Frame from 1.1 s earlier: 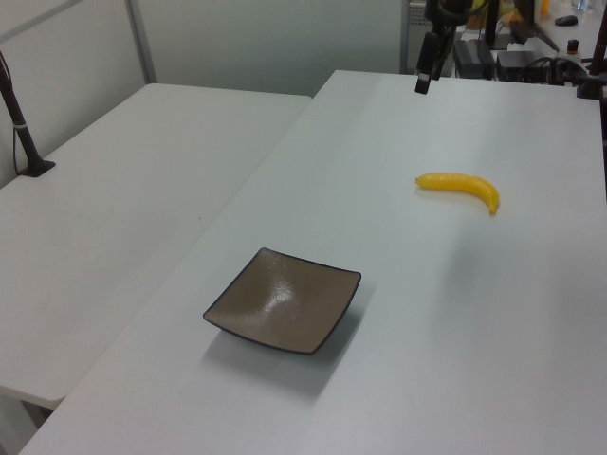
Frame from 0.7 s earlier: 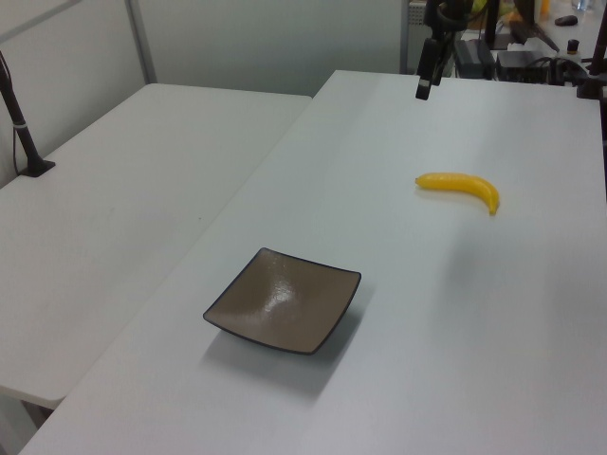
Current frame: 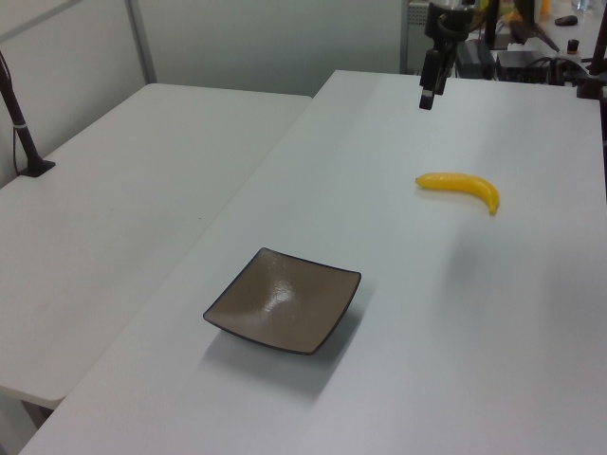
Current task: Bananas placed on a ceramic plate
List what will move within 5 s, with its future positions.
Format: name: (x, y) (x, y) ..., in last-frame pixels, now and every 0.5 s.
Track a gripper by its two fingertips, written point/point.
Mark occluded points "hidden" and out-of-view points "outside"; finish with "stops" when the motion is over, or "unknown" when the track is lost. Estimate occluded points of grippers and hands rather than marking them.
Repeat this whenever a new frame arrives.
yellow banana: (463, 187) (463, 187) (463, 187) (463, 187) (463, 187) (463, 187) (463, 186) (458, 170) (449, 144) (426, 117) (396, 132)
gripper: (436, 95)/(425, 109) (440, 98)/(429, 113) (455, 100)/(442, 116) (475, 131)/(465, 149) (475, 159)/(466, 179) (466, 171)/(457, 191) (463, 181)/(460, 191) (462, 181)/(459, 189) (452, 150)/(449, 158) (426, 112)/(423, 118) (394, 132)/(390, 139)

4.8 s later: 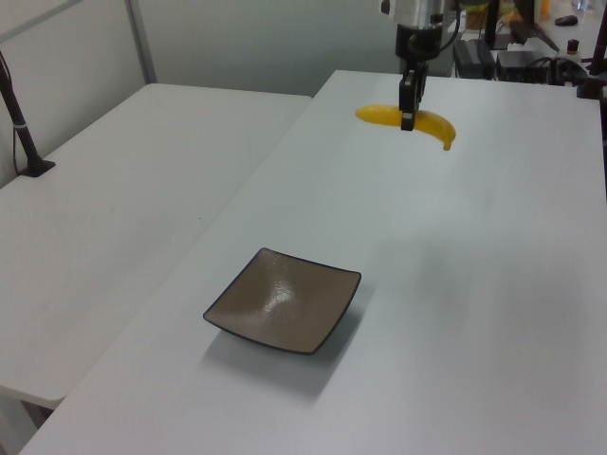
yellow banana: (411, 121) (361, 157) (315, 205) (291, 244) (284, 268) (280, 283) (279, 292) stops
gripper: (409, 124)/(406, 130) (361, 158)/(356, 164) (315, 208)/(309, 215) (289, 247)/(283, 253) (283, 271)/(276, 277) (282, 282)/(276, 289) (290, 278)/(274, 294) (287, 274)/(270, 291) (310, 181)/(291, 196) (412, 83)/(390, 97) (467, 56)/(450, 71)

